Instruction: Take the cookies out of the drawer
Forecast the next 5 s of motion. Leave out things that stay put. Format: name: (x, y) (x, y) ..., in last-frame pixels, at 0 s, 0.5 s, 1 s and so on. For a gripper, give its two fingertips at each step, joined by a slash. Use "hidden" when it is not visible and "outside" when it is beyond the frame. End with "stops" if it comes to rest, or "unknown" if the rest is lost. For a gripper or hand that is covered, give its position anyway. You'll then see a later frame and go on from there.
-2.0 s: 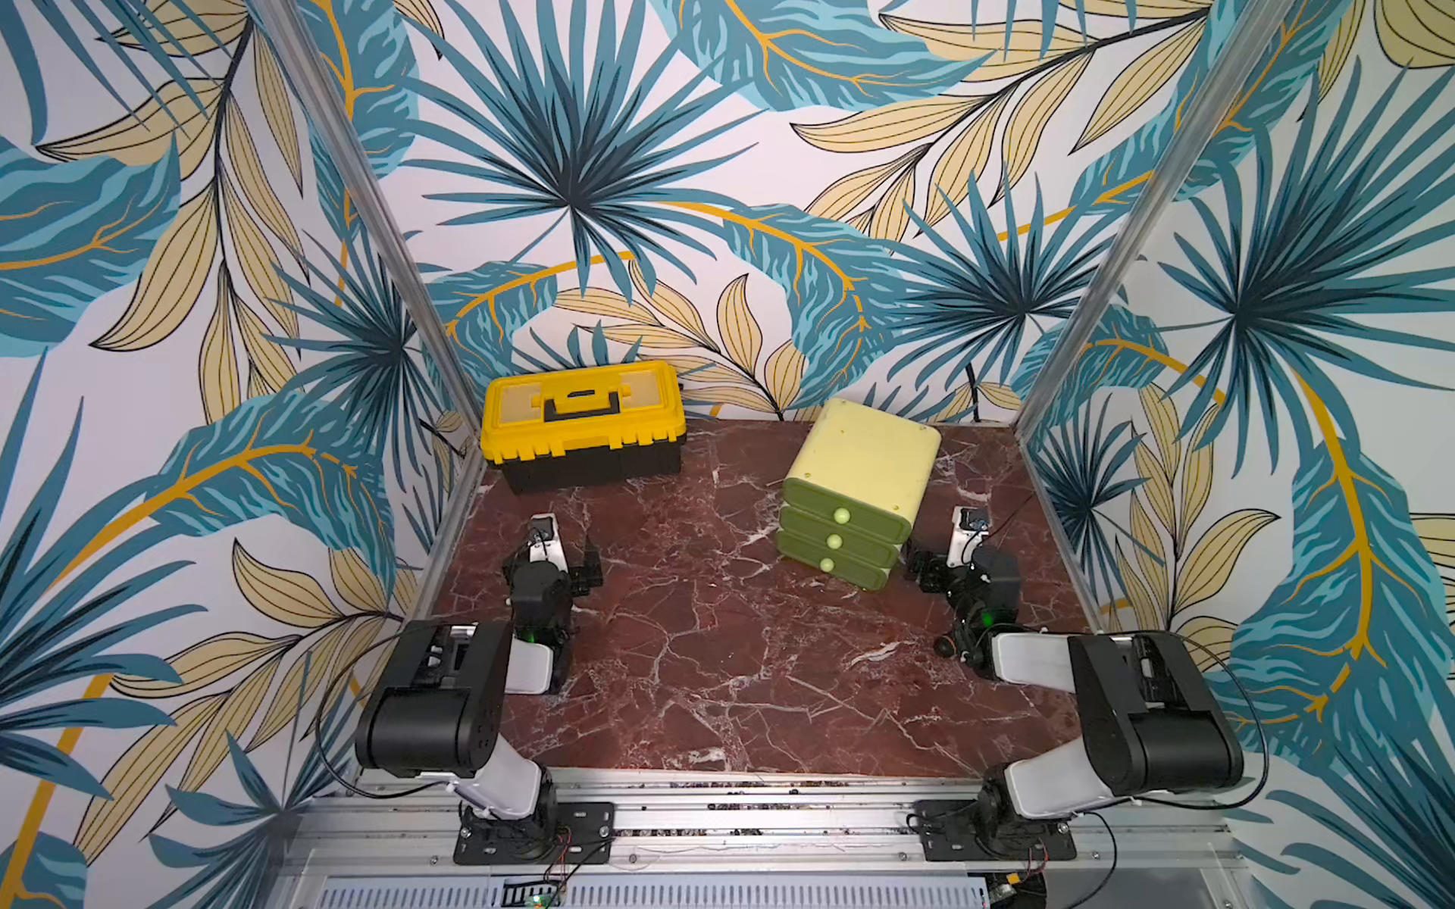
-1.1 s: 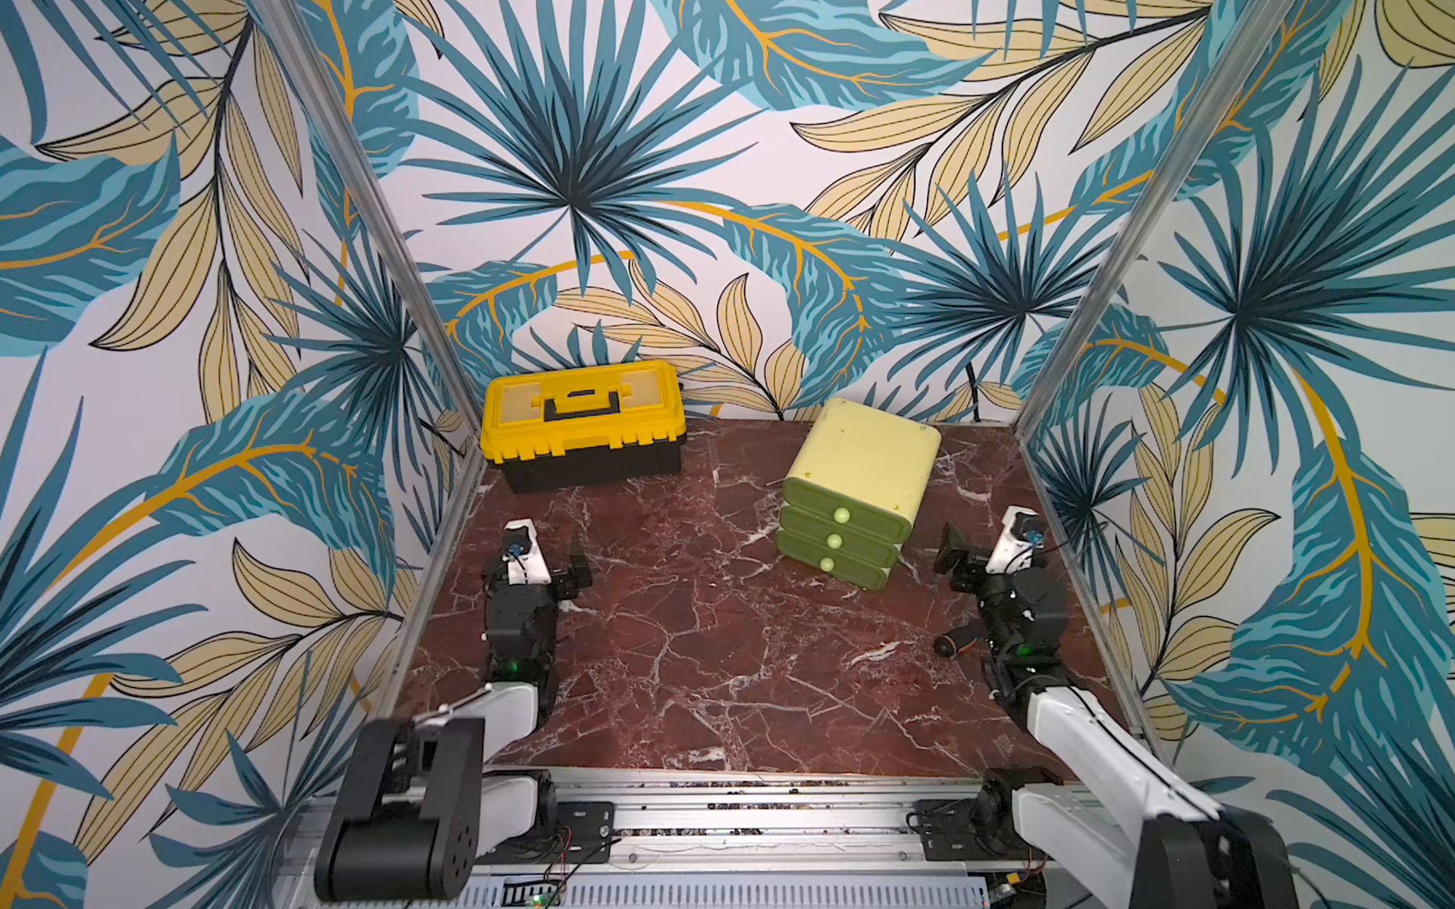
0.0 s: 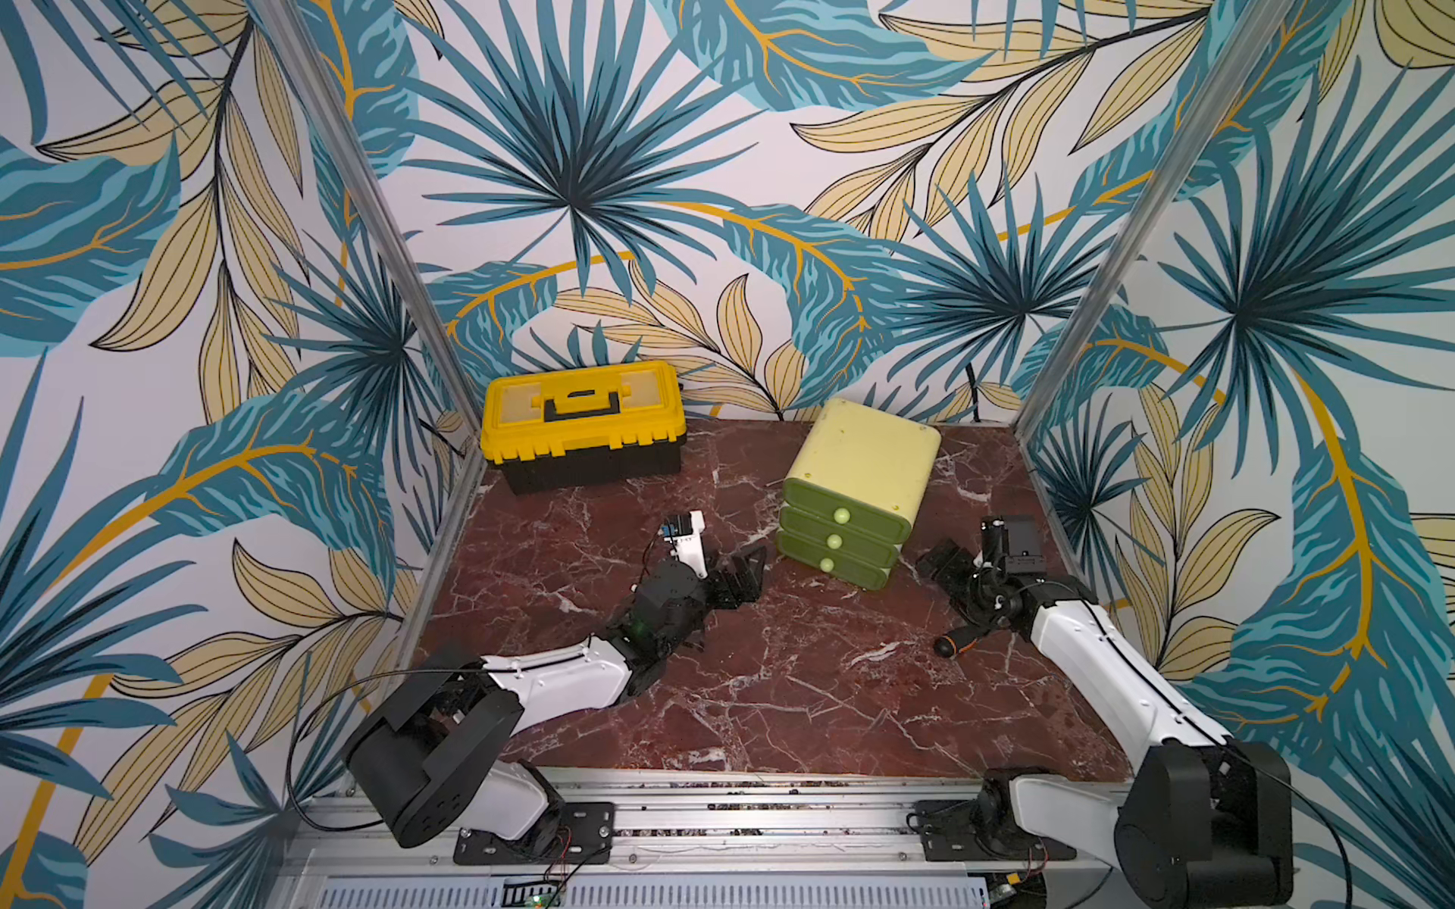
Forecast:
green drawer with round knob: (857, 479) (854, 479) (850, 479) (850, 479) (850, 479) (850, 479) (850, 479) (849, 481) (844, 489) (835, 504) (829, 514)
robot's left gripper: (718, 552)/(763, 548) (722, 556)/(763, 553) (772, 515)/(811, 531) (803, 506)/(834, 525) (815, 510)/(842, 525) (818, 503)/(842, 515) (822, 506)/(839, 514) (827, 508)/(839, 514) (818, 522)/(830, 529) (806, 534)/(818, 541) (798, 544)/(810, 551)
robot's right gripper: (919, 562)/(958, 600) (901, 548)/(938, 583) (927, 545)/(968, 577) (977, 569)/(1023, 604) (980, 572)/(1026, 607) (980, 572)/(1027, 606) (980, 570)/(1028, 604) (981, 569)/(1028, 603) (979, 569)/(1028, 602) (959, 551)/(1008, 576) (951, 546)/(1000, 566)

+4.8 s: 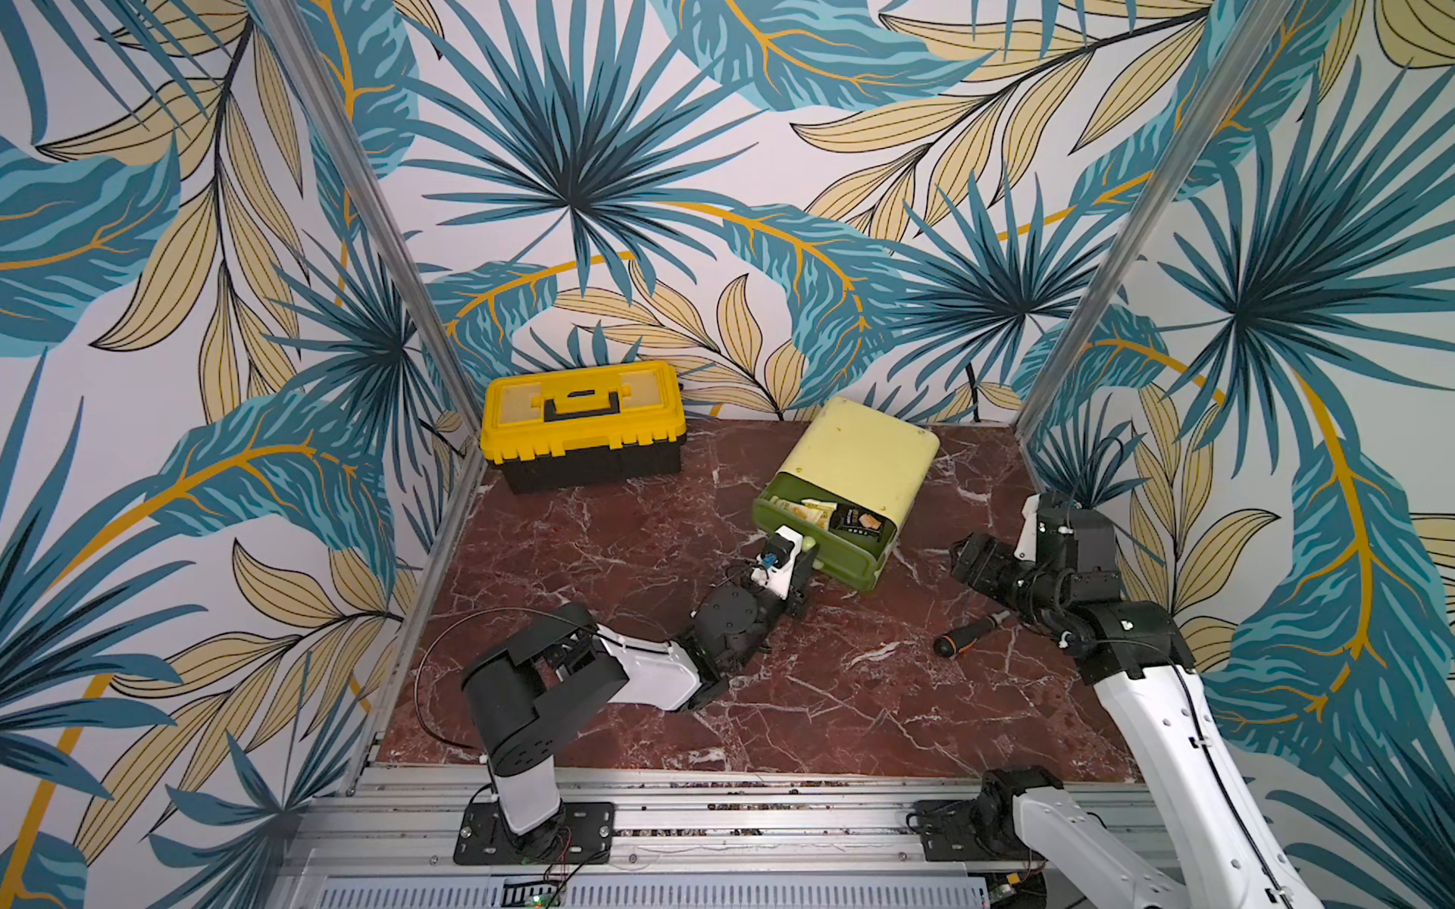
green drawer with round knob: (832, 509) (825, 520) (820, 528) (817, 533) stops
black cookie packet: (857, 523) (851, 531) (848, 537) (844, 541) (841, 546) (838, 548) (837, 550) (837, 550) (837, 550) (839, 544) (852, 540)
yellow cookie packet: (796, 511) (789, 521) (784, 528) (779, 533) (775, 538) stops
yellow cookie packet: (816, 514) (809, 525) (804, 532) (801, 537) stops
robot's left gripper: (802, 538)/(815, 545) (794, 551)/(806, 558) (790, 557)/(802, 565) (783, 563)/(796, 570) stops
robot's right gripper: (953, 548)/(1002, 571) (928, 540)/(979, 545) (876, 541)/(914, 517) (835, 545)/(860, 516) (826, 556)/(846, 525) (831, 564)/(849, 531) (832, 566)/(849, 533) (835, 565)/(848, 538) (837, 561)/(846, 542) (838, 555)/(847, 537) (837, 538)/(849, 520)

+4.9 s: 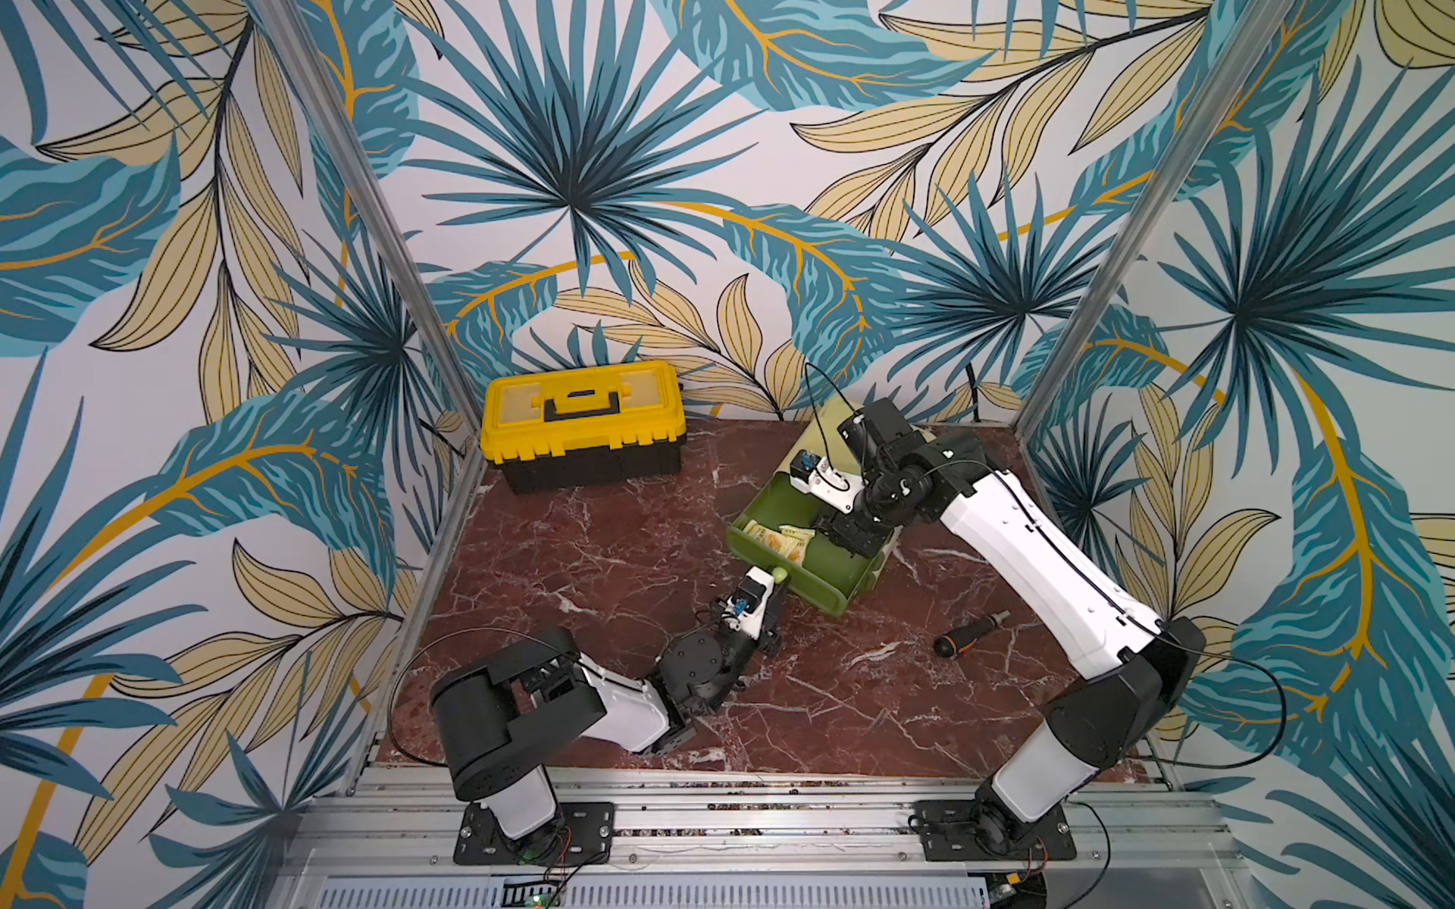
black cookie packet: (846, 532) (891, 595) (921, 657) (903, 681) (893, 684) stops
robot's right gripper: (835, 541)/(846, 523) (888, 564)/(907, 552) (913, 665)/(935, 666) (885, 678)/(906, 683) (886, 685)/(916, 693) (893, 624)/(931, 628) (835, 536)/(861, 513) (790, 535)/(814, 532) (781, 538)/(804, 543) (776, 540)/(791, 544) (781, 538)/(784, 539)

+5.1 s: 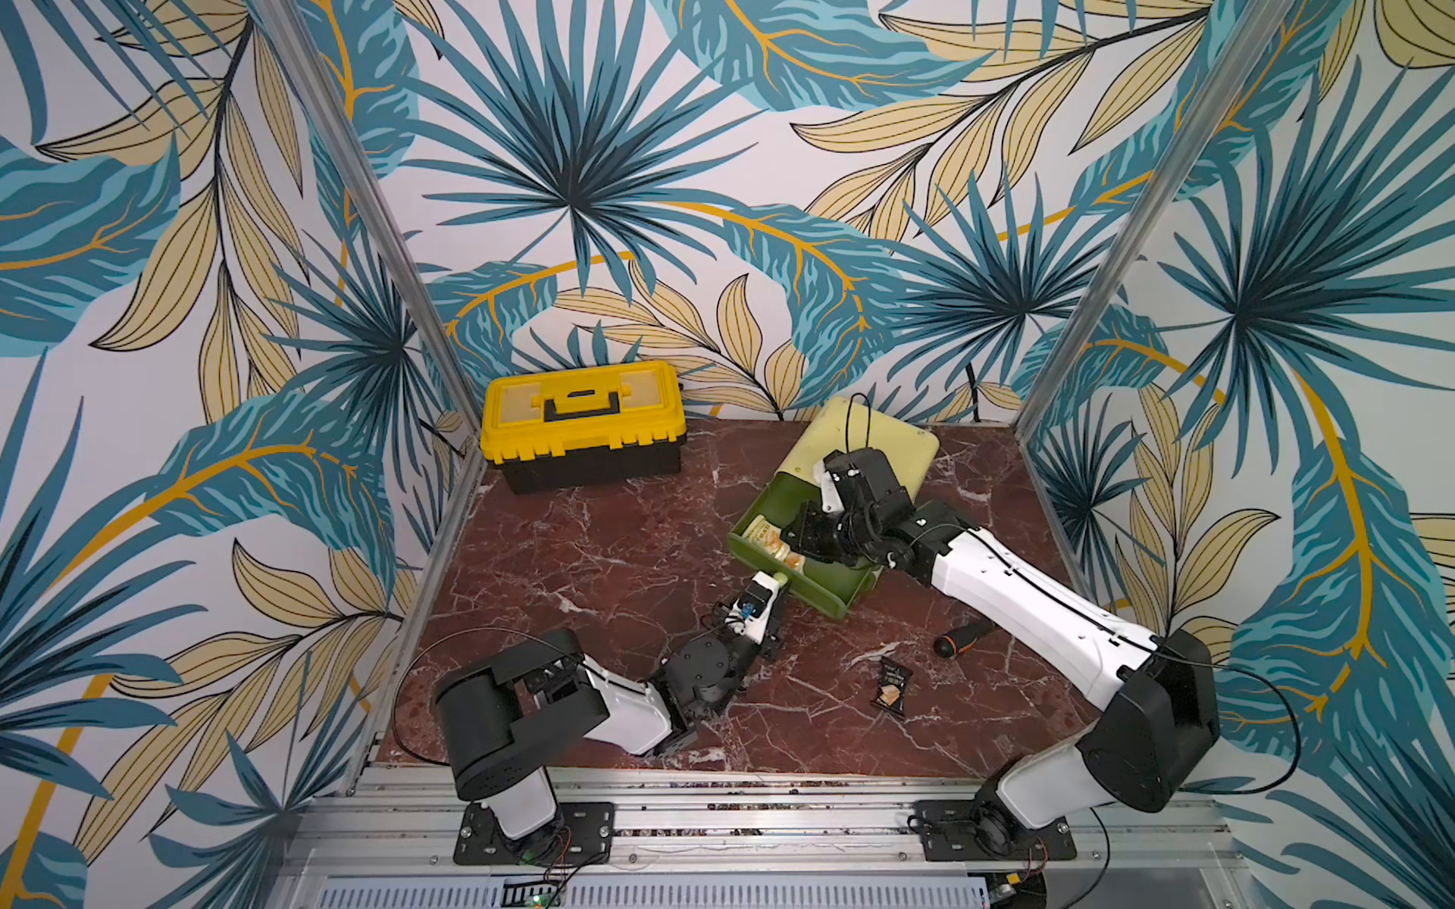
yellow cookie packet: (771, 541) (816, 536) (888, 574) (917, 631) (896, 630) stops
robot's right gripper: (784, 535)/(787, 536) (817, 518)/(820, 519) (914, 573)/(917, 574) (935, 643)/(938, 645) (912, 630)/(915, 633) (905, 627)/(925, 646) (911, 553)/(941, 564) (801, 523)/(832, 516) (770, 529)/(795, 519) (773, 533)/(793, 522) (784, 529)/(785, 529)

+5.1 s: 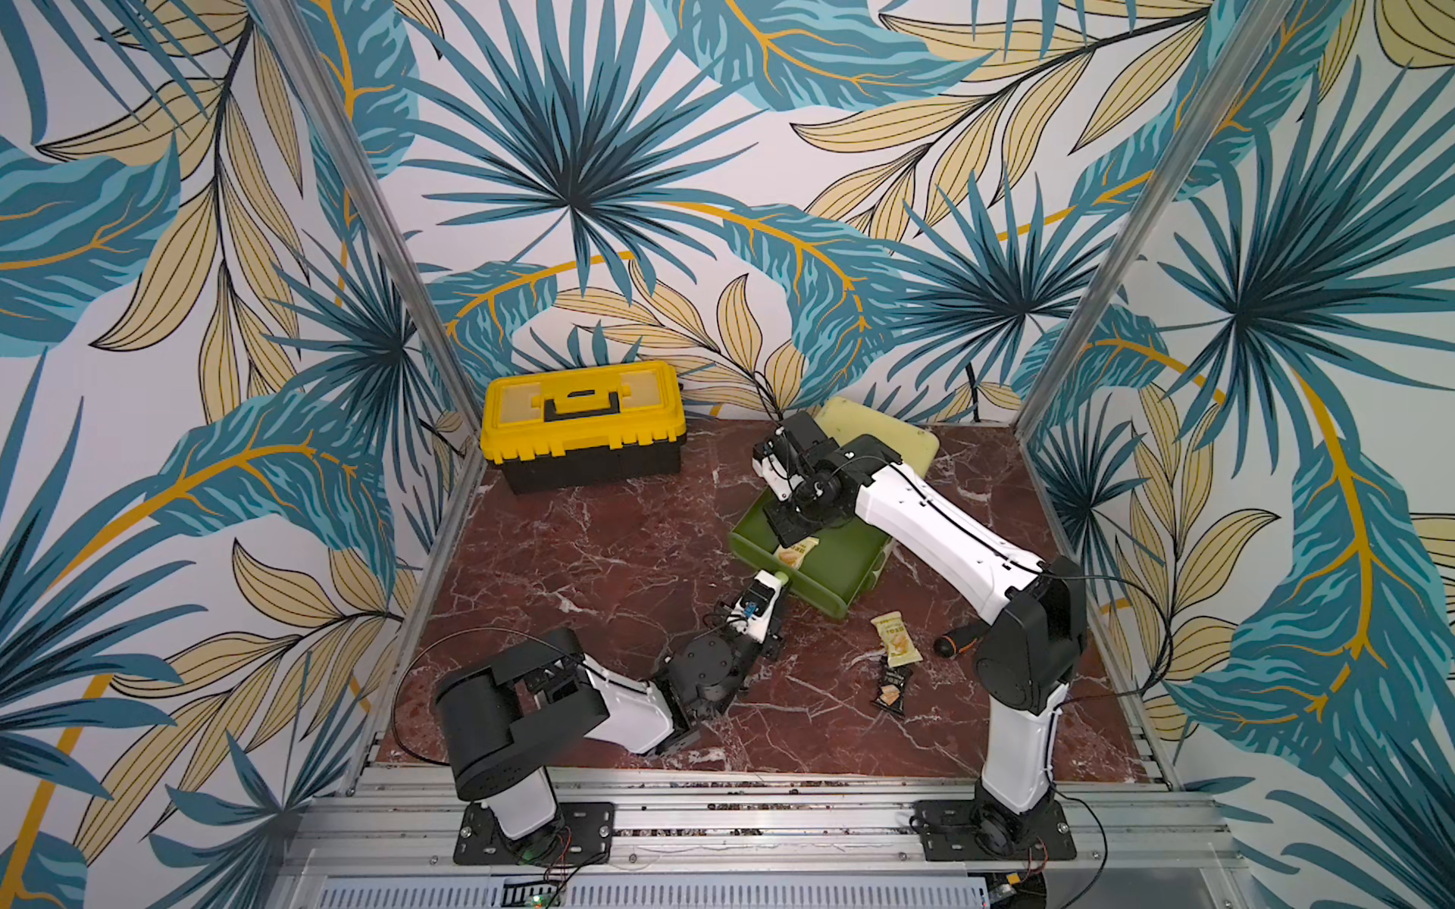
green drawer with round knob: (812, 543) (812, 543) (812, 543) (812, 543) (813, 542) (814, 540) (816, 539) (828, 518) (840, 498) (845, 488) (847, 485)
yellow cookie packet: (796, 550) (800, 536) (884, 582) (898, 659) (877, 679) (863, 679) (850, 679) stops
robot's left gripper: (775, 574)/(788, 581) (775, 574)/(788, 581) (775, 574)/(788, 581) (775, 574)/(788, 581) (775, 574)/(788, 581) (777, 573)/(790, 580) (780, 570)/(793, 577) (799, 551)/(812, 558) (815, 533)/(828, 539) (823, 519)/(836, 524) (826, 514)/(839, 519)
robot's right gripper: (784, 527)/(784, 527) (799, 498)/(799, 498) (905, 513)/(905, 513) (918, 629)/(918, 629) (874, 650)/(874, 650) (867, 653)/(876, 659) (898, 625)/(921, 641) (947, 590)/(972, 608) stops

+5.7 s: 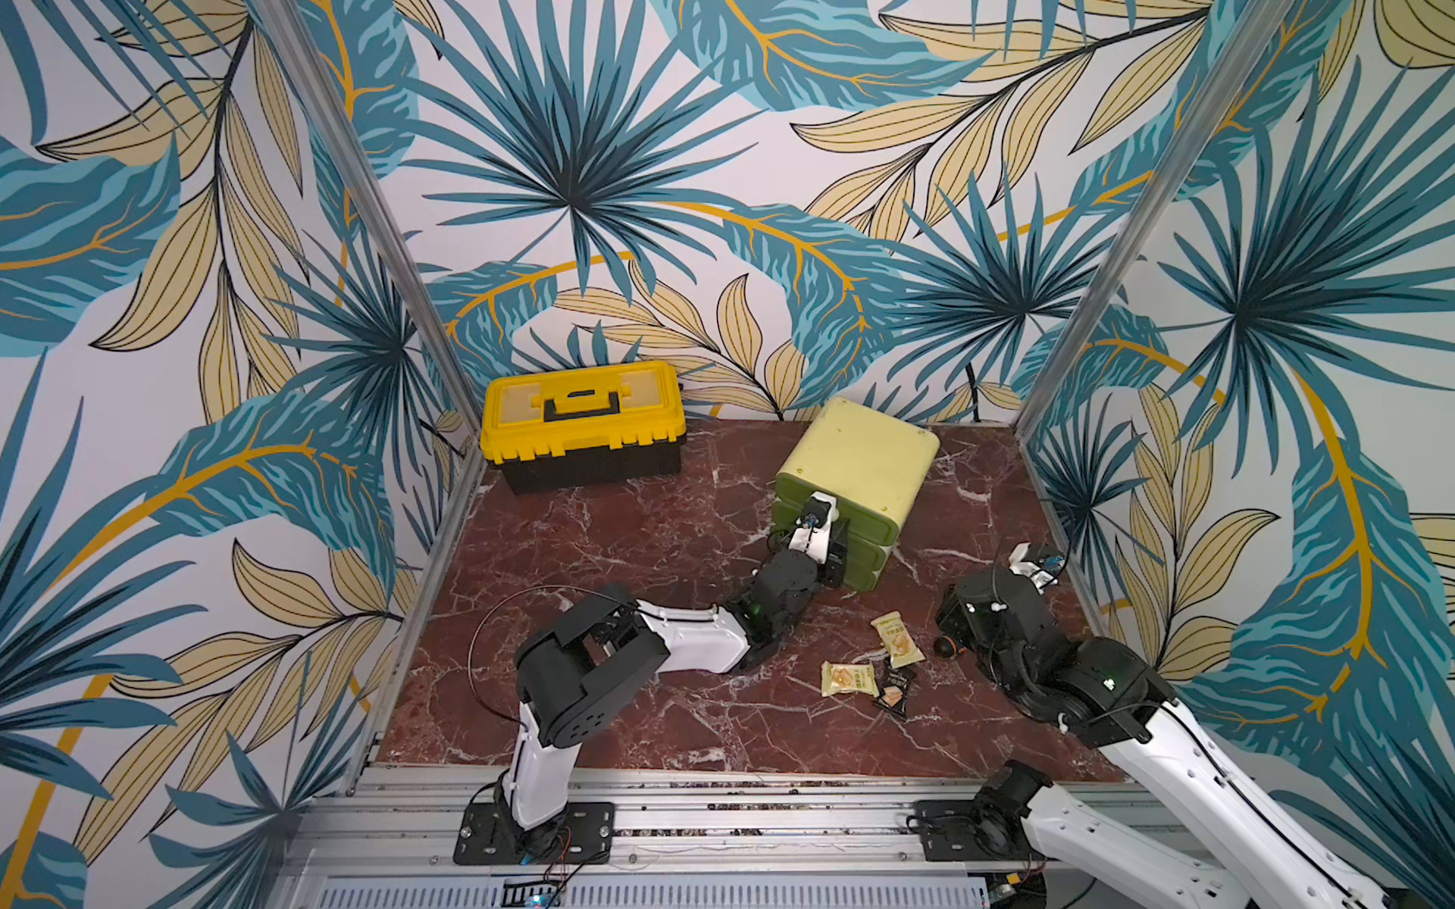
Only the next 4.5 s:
robot's left gripper: (822, 513)/(847, 523) (787, 548)/(817, 560) (792, 548)/(820, 559) (803, 543)/(829, 552) (806, 538)/(830, 547) (812, 537)/(830, 544) (818, 532)/(833, 538) (819, 533)/(832, 538) (820, 534)/(832, 538) (811, 546)/(822, 551)

